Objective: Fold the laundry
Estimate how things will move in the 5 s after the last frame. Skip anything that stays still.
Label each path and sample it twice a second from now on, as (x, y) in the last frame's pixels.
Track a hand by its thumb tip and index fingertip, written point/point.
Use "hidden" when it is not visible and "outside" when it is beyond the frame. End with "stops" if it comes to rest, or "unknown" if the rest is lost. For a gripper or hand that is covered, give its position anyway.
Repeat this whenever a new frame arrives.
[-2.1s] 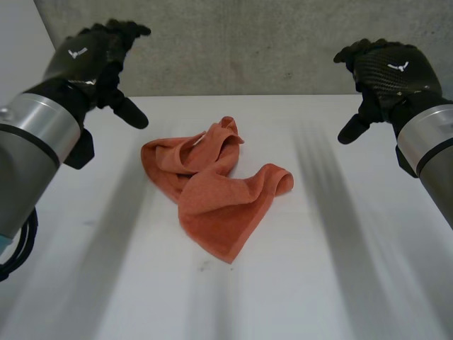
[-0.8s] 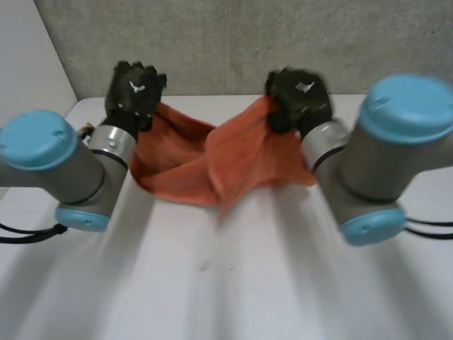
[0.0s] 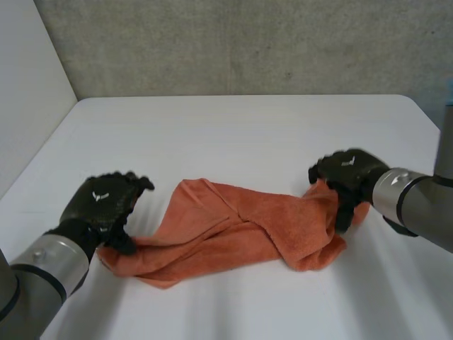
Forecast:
orange towel: (237, 229) (230, 231) (230, 231) (248, 174) (257, 188) (267, 203) (266, 203) (250, 154) (250, 106) (256, 140) (261, 175)
left robot hand: (132, 250)/(152, 187) (192, 234)/(212, 178) (196, 230)/(211, 191) (156, 97)/(163, 51) (191, 141)/(202, 92) (227, 185)/(241, 133) (217, 162)/(223, 138) (168, 109)/(175, 82) (146, 99)/(155, 68) (147, 135)/(156, 107) (148, 170)/(157, 145)
right robot hand: (340, 228)/(312, 178) (300, 236)/(285, 174) (301, 242)/(288, 212) (307, 79)/(294, 44) (316, 122)/(293, 75) (325, 165)/(292, 107) (330, 171)/(299, 121) (332, 127)/(315, 96) (336, 122)/(321, 87) (329, 186)/(317, 149) (323, 251)/(313, 211)

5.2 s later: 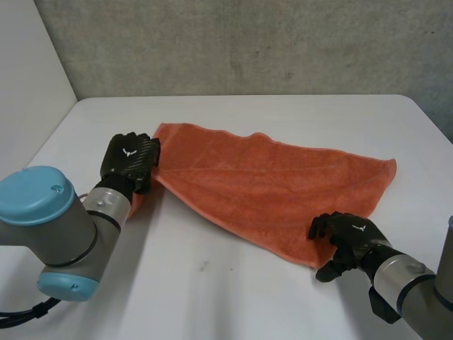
orange towel: (263, 188) (263, 188) (263, 188) (263, 188) (263, 187) (261, 184) (261, 177) (263, 176) (254, 192) (242, 114) (233, 113)
left robot hand: (148, 184)/(157, 160) (148, 186)/(157, 161) (148, 187)/(158, 164) (149, 188)/(158, 165) (149, 189)/(158, 166) (150, 195)/(160, 170) (151, 204)/(160, 177) (135, 206)/(142, 180) (116, 199)/(126, 175) outside (96, 178)/(102, 154)
right robot hand: (320, 277)/(311, 236) (314, 258)/(311, 234) (314, 262)/(308, 232) (311, 267)/(304, 233) (313, 262)/(307, 235) (332, 239)/(326, 219) (371, 203)/(365, 183) (405, 190)/(395, 170) (399, 204)/(382, 180) outside (356, 204)/(338, 177)

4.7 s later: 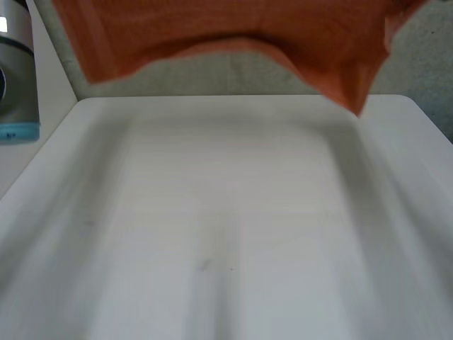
orange towel: (237, 25) (230, 172) (223, 174) (224, 173) (230, 173) (237, 174) (245, 175) (249, 182) (249, 184) (253, 184) (263, 184)
left robot hand: outside (96, 178)/(102, 154) (82, 174)/(86, 149) (83, 176)/(88, 150) (91, 170)/(96, 145) (103, 159)/(110, 134) (115, 147)/(123, 124) (120, 161)/(135, 107) (123, 179)/(133, 112) (125, 190)/(130, 120) (125, 192)/(131, 123)
right robot hand: outside (356, 204)/(338, 177) (361, 227)/(355, 192) (376, 203)/(374, 185) (378, 185)/(376, 171) (373, 171)/(366, 152) (368, 157)/(357, 134) (381, 157)/(372, 107) (395, 192)/(387, 151) (410, 212)/(402, 188) (427, 201)/(421, 186)

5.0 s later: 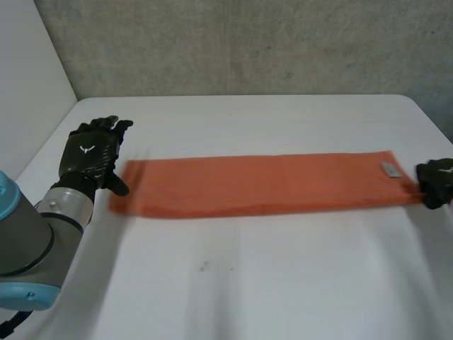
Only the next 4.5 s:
orange towel: (263, 184) (278, 188) (287, 190) (287, 190) (287, 190) (284, 190) (270, 191) (256, 192) (243, 187) (231, 182)
left robot hand: (125, 192)/(131, 123) (124, 193)/(130, 124) (126, 194)/(131, 125) (129, 197)/(136, 127) (131, 199)/(138, 130) (131, 199)/(138, 129) (131, 198)/(139, 128) (139, 200)/(149, 130) (146, 203)/(160, 135) (153, 207)/(172, 139)
right robot hand: (427, 201)/(421, 186) (304, 190)/(287, 165) (244, 178)/(226, 142) (272, 181)/(264, 143) (280, 194)/(279, 169) (274, 181)/(273, 164) (237, 173)/(231, 148) (196, 212)/(186, 161) (205, 209)/(188, 166) (213, 206)/(189, 170)

